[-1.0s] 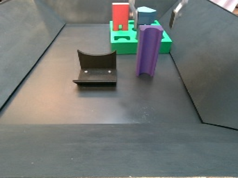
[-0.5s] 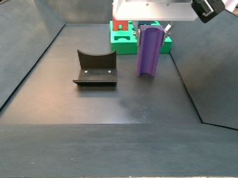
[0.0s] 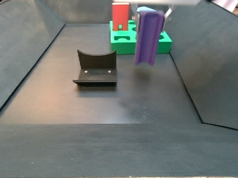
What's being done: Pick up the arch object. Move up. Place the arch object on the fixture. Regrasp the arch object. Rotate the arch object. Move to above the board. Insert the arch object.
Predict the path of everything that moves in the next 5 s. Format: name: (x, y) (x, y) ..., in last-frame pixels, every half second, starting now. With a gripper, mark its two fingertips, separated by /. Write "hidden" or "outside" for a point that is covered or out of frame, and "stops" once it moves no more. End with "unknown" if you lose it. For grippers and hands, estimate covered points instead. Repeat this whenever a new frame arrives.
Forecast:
purple arch block: (148, 38) (149, 18) (149, 4) (148, 0) hidden hidden hidden hidden (123, 4) (120, 13) (120, 17)
gripper: (142, 31)/(155, 31) (143, 7)/(158, 8) outside outside outside outside outside outside outside (114, 6)/(125, 7) (115, 9)/(126, 9)

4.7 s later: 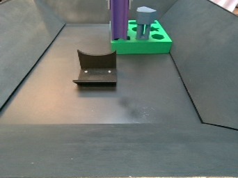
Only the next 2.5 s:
purple arch block: (119, 17) (120, 17) (121, 17) (122, 17) (121, 24) (120, 29)
gripper: (113, 8)/(124, 8) (115, 9)/(126, 9) (115, 9)/(126, 8) (116, 9)/(127, 9) (116, 18)/(127, 17) (115, 22)/(124, 22)

